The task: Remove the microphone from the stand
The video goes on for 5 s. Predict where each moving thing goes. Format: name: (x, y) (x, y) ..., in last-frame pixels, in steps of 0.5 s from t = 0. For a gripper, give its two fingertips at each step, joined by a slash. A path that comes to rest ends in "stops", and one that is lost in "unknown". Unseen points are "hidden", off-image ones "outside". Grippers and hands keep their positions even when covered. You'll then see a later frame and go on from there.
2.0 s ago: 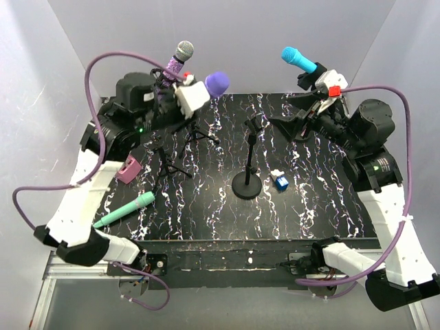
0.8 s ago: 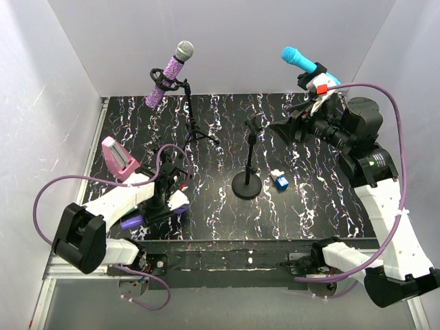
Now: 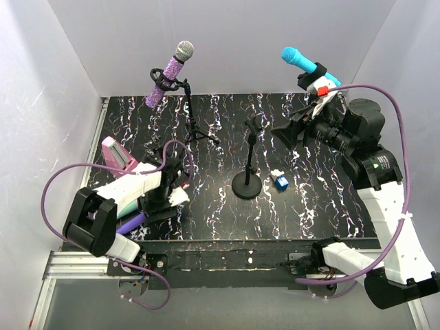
black round-base microphone stand: (248, 162) (248, 162) (248, 162) (248, 162) (248, 160) (247, 159) (246, 157) (245, 157) (243, 159) (242, 159) (239, 161)
robot's left gripper: (140, 211)/(145, 226) (201, 157)/(205, 180) (236, 128)/(245, 147) (251, 129)/(257, 139) (256, 131)/(257, 133) (252, 127)/(255, 130) (255, 131)/(258, 135) (249, 133)/(252, 137) (247, 134)/(249, 138) (245, 136)/(248, 140) (243, 138)/(246, 143)
robot's right gripper: (272, 128)/(288, 115) (278, 152)/(293, 147) (266, 169)/(276, 164) (257, 171)/(266, 168) (252, 170)/(261, 168) (253, 167)/(253, 167) (252, 163)/(252, 163) (251, 164)/(251, 164) (253, 172)/(255, 154) (246, 172)/(252, 170) (245, 163)/(248, 166)

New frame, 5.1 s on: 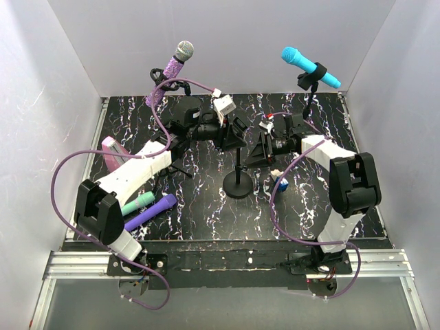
robot's left gripper: (243, 138)/(246, 143) (242, 137)/(245, 142) (242, 136)/(245, 141) (238, 132)/(242, 136) stops
robot's right gripper: (244, 163)/(247, 166) (241, 164)/(243, 167) (242, 166)/(242, 166) (236, 176)/(236, 176) (239, 176)/(246, 162) (236, 174)/(241, 170) (239, 167)/(239, 167) (242, 172)/(242, 165) (251, 178)/(255, 162) (242, 170)/(247, 168) (239, 168)/(242, 167)

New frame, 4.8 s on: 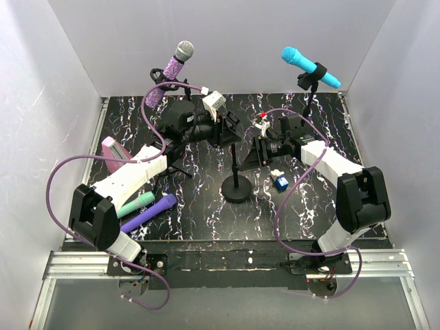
robot's right gripper: (239, 168)/(243, 168) (239, 166)/(240, 166) (245, 171)/(245, 169) (237, 175)/(244, 168) (235, 168)/(237, 167) (236, 168)/(236, 166) (243, 179)/(241, 176) (249, 180)/(254, 161) (237, 173)/(245, 168) (236, 170)/(239, 168) (239, 165)/(239, 165)

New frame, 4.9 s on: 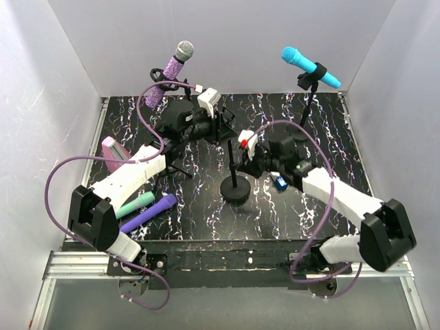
black round-base microphone stand: (234, 160) (232, 159) (230, 164) (230, 174) (230, 175) (230, 175) (231, 169) (240, 145) (243, 130) (243, 126) (243, 126)
robot's left gripper: (233, 131)/(237, 134) (233, 131)/(237, 133) (237, 136)/(242, 145) (215, 133)/(228, 156) (222, 130)/(234, 151) (228, 147)/(237, 162) (235, 149)/(240, 158) (247, 126)/(253, 135) (246, 103)/(257, 115) (242, 71)/(258, 92) (162, 39)/(192, 62)
robot's right gripper: (238, 166)/(238, 166) (241, 169)/(240, 164) (261, 176)/(265, 161) (255, 162)/(264, 146) (241, 141)/(252, 130) (256, 141)/(268, 132) (260, 138)/(272, 130) (267, 134)/(280, 128) (270, 134)/(283, 127) (268, 134)/(281, 128) (267, 134)/(280, 128)

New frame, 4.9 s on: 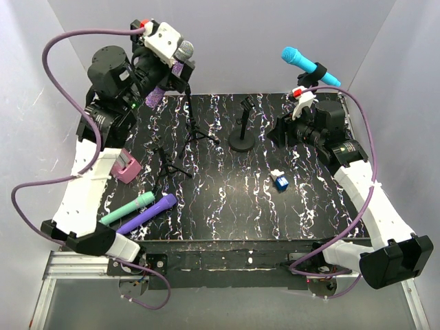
glittery purple microphone with silver head: (170, 74) (170, 74) (174, 79) (177, 84) (177, 86) (179, 84) (190, 95) (199, 93) (202, 93) (213, 80) (214, 40)
black tripod stand with shock mount: (188, 113) (188, 113) (189, 116) (190, 120) (190, 121) (192, 123) (210, 134) (212, 135) stops
robot's left gripper: (165, 37)/(196, 61) (175, 62)/(195, 78) (181, 66)/(191, 74) (187, 70)/(196, 78) (188, 72)/(197, 80) (187, 69)/(196, 76) (197, 79)/(205, 86) (208, 75)/(215, 80) (214, 78)/(221, 84) (228, 68)/(235, 76) (227, 16)/(237, 27)
robot's right gripper: (268, 134)/(280, 128) (267, 135)/(279, 128) (266, 137)/(278, 131) (235, 119)/(243, 108) (202, 108)/(209, 95) (186, 99)/(191, 89) (200, 111)/(203, 106) (208, 112)/(211, 109) (210, 115)/(213, 112) (208, 118)/(211, 114) (205, 118)/(208, 113)

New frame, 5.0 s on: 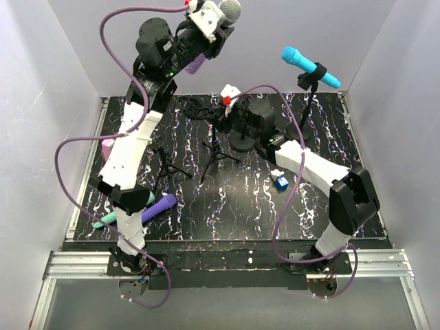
glittery purple microphone with silver head: (213, 36) (135, 74) (136, 190) (158, 205) (169, 213) (172, 216) stops
black tripod stand with shock mount: (211, 138) (210, 135) (210, 135) (210, 135) (210, 135) (210, 135) (210, 135) (210, 135) (210, 136) (210, 142) (211, 147)
robot's left gripper: (223, 13)/(233, 25) (144, 46)/(158, 57) (155, 170)/(160, 182) (180, 201)/(184, 210) (187, 204)/(192, 212) (186, 202)/(191, 214) (189, 173)/(197, 191) (185, 134)/(204, 153) (173, 111)/(198, 128) (182, 95)/(195, 124) (196, 109)/(197, 127)
robot's right gripper: (206, 117)/(209, 113) (209, 139)/(219, 125) (227, 140)/(238, 124) (233, 149)/(244, 134) (238, 150)/(249, 134) (238, 150)/(250, 134) (238, 153)/(249, 137) (221, 142)/(232, 130) (204, 121)/(212, 113) (205, 122)/(206, 119) (204, 129)/(205, 125)

